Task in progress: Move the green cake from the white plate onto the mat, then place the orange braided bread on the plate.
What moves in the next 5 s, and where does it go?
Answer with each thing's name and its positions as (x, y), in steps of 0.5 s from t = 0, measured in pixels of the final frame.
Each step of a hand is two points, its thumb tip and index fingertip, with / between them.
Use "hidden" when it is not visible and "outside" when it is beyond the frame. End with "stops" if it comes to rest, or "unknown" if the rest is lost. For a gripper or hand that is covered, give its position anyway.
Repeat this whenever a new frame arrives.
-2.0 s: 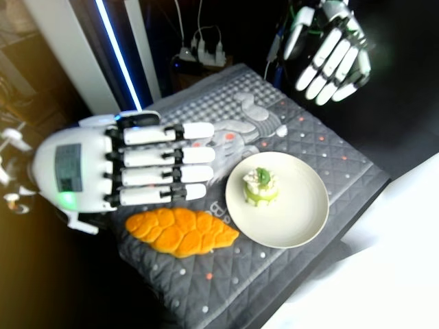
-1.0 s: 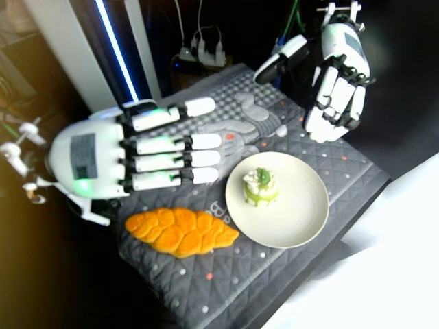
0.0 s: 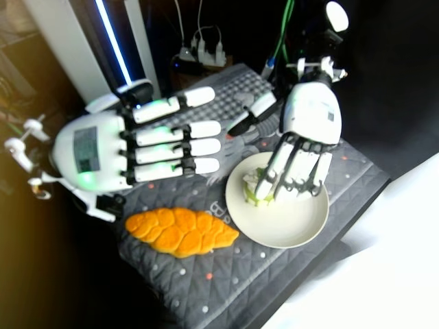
green cake: (261, 187) (261, 187) (260, 187) (258, 183) (267, 173) (276, 165) hidden hidden hidden hidden hidden
left robot hand: (152, 87)/(213, 94) (149, 79)/(215, 91) (150, 78)/(215, 89) (151, 77)/(216, 89) (151, 76)/(216, 89) (151, 74)/(216, 88) (151, 69)/(217, 87) (150, 64)/(217, 86) (148, 62)/(216, 85) stops
right robot hand: (228, 134)/(259, 198) (234, 147)/(268, 208) (229, 151)/(261, 214) (242, 162)/(263, 205) (255, 160)/(277, 191) (252, 146)/(276, 173) (224, 127)/(240, 154) (202, 115)/(213, 141) (199, 118)/(212, 143) (199, 116)/(212, 141) (208, 112)/(218, 132)

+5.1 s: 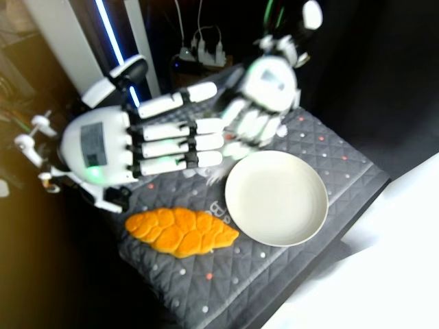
orange braided bread: (182, 232) (182, 232) (182, 232) (182, 232) (182, 232) (180, 225) (176, 219) (171, 198) (172, 179) (195, 175) (244, 173)
left robot hand: (145, 61)/(216, 88) (160, 108)/(216, 113) (157, 160)/(219, 182) (162, 175)/(222, 227) (165, 184)/(221, 239) (169, 208)/(212, 238) (168, 203)/(208, 229) (164, 182)/(201, 198) (159, 167)/(189, 173) (184, 157)/(210, 166) (241, 151)/(268, 163)
right robot hand: (209, 112)/(219, 130) (248, 91)/(272, 117) (254, 75)/(295, 97) (252, 58)/(301, 67) (256, 51)/(292, 56) (257, 49)/(294, 56) (258, 50)/(294, 57) (256, 52)/(294, 60) (257, 53)/(298, 63) (258, 60)/(300, 64) (251, 62)/(291, 66)

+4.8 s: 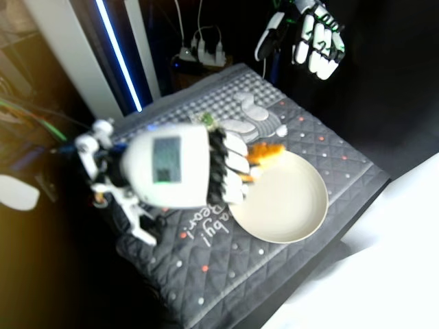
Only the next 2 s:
orange braided bread: (230, 165) (265, 186) (286, 189) (312, 199) (317, 202)
left robot hand: (223, 141)/(247, 151) (268, 168)/(299, 180) (285, 165)/(316, 180) (282, 144)/(331, 151) (262, 114)/(314, 124)
right robot hand: (257, 60)/(299, 63) (242, 66)/(279, 69) (236, 68)/(264, 73) (235, 70)/(258, 75) (240, 67)/(265, 73)

